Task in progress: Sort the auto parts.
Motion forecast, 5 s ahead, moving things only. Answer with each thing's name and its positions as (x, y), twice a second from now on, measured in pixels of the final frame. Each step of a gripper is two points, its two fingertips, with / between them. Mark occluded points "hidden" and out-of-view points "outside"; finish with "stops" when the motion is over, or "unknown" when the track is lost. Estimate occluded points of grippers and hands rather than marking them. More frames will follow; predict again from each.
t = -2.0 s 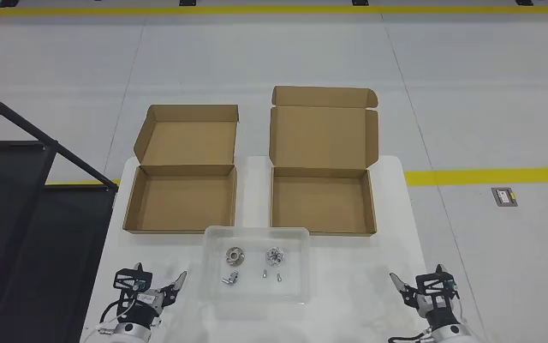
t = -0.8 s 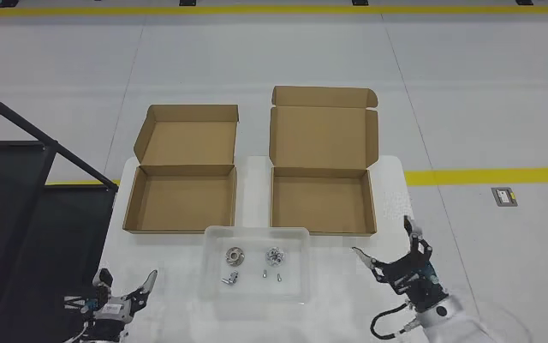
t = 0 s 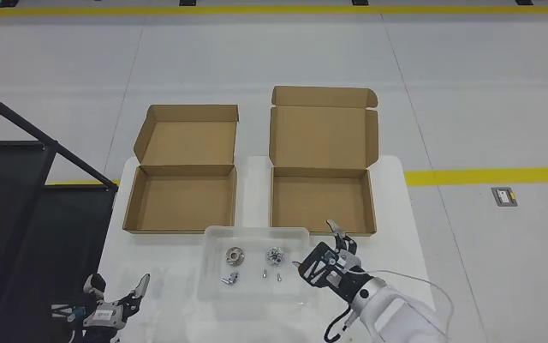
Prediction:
shiny silver pulley: (275, 256) (275, 256) (275, 256) (274, 255) (273, 250) (287, 194) (290, 184) (292, 186) (295, 188) stops
robot's right gripper: (291, 267)/(333, 219) (248, 293)/(269, 240) (259, 283)/(282, 238) (266, 270)/(279, 245) (258, 252)/(267, 233) (278, 195)/(292, 178) (285, 183)/(297, 170) (288, 186)/(300, 174) (296, 193)/(309, 182) (292, 194)/(304, 183) (288, 197)/(303, 182)

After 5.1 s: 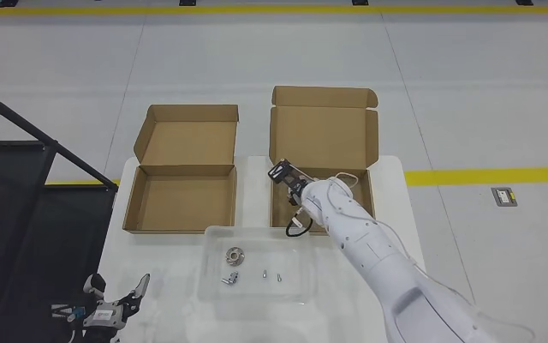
robot's right gripper: (287, 197)/(304, 182) (282, 202)/(310, 175) (272, 196)/(302, 166) (265, 216)/(295, 176) (262, 227)/(290, 182) (260, 240)/(291, 197) (244, 279)/(285, 242) (237, 279)/(279, 247) (238, 275)/(283, 255) (251, 274)/(277, 266) (254, 276)/(277, 269)

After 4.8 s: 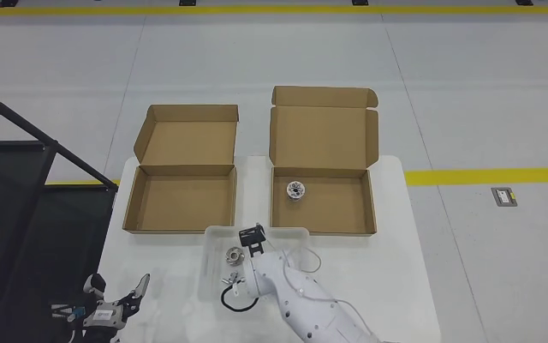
robot's right gripper: (254, 275)/(277, 268) (254, 276)/(276, 270) (255, 275)/(273, 270) (259, 275)/(272, 271) (261, 266)/(262, 266) (263, 239)/(264, 239) (279, 207)/(280, 207) (301, 193)/(302, 193) (319, 202)/(320, 202) (319, 205)/(327, 206) (318, 205)/(328, 206)

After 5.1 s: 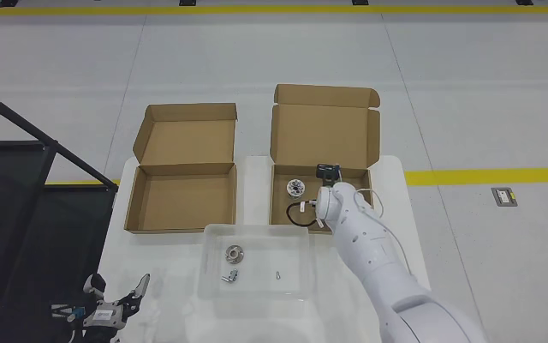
robot's right gripper: (318, 204)/(328, 206) (316, 197)/(328, 199) (314, 207)/(328, 208) (278, 245)/(292, 238) (265, 270)/(283, 259) (264, 277)/(282, 267) (265, 274)/(282, 267) (266, 277)/(283, 271) (270, 277)/(282, 273) (272, 263)/(273, 263) (298, 209)/(299, 209)

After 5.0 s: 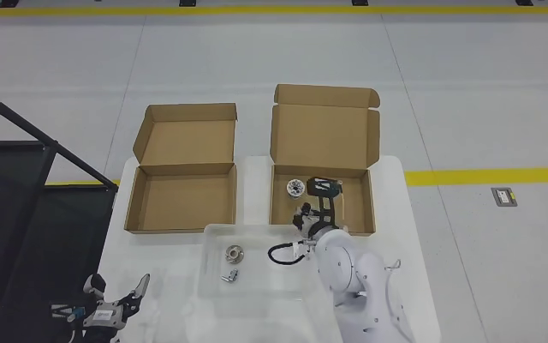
robot's left gripper: (92, 276)/(152, 277) (92, 276)/(152, 277) (92, 276)/(152, 277) (92, 276)/(152, 277) (92, 276)/(152, 277) (92, 276)/(152, 277) (92, 276)/(152, 277) (92, 276)/(152, 277) (117, 246)/(174, 270) (167, 221)/(206, 269) (167, 221)/(205, 269)
robot's right gripper: (298, 209)/(299, 209) (330, 198)/(330, 199) (340, 204)/(340, 204) (338, 204)/(343, 205) (336, 202)/(345, 204) (319, 193)/(336, 196) (258, 225)/(292, 207) (242, 244)/(283, 214) (239, 259)/(277, 214) (267, 300)/(302, 244) (267, 300)/(302, 244)

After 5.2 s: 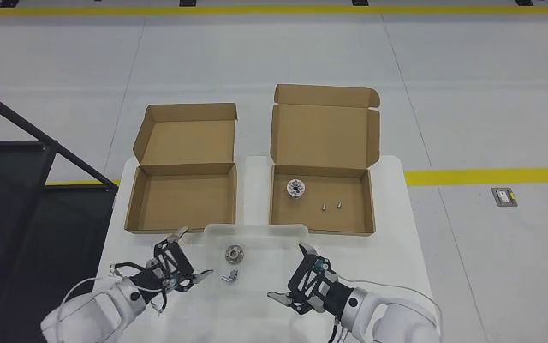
grey metal flange hub: (235, 254) (235, 254) (235, 254) (235, 254) (235, 254) (235, 254) (235, 254) (235, 254) (235, 252) (219, 239) (188, 212)
robot's left gripper: (183, 223)/(213, 275) (224, 219)/(227, 274) (245, 224)/(238, 277) (245, 231)/(237, 283) (239, 235)/(231, 277) (239, 238)/(233, 271) (238, 243)/(234, 263) (238, 246)/(235, 261) (244, 248)/(242, 257) (231, 230)/(230, 241) (169, 198)/(174, 207)

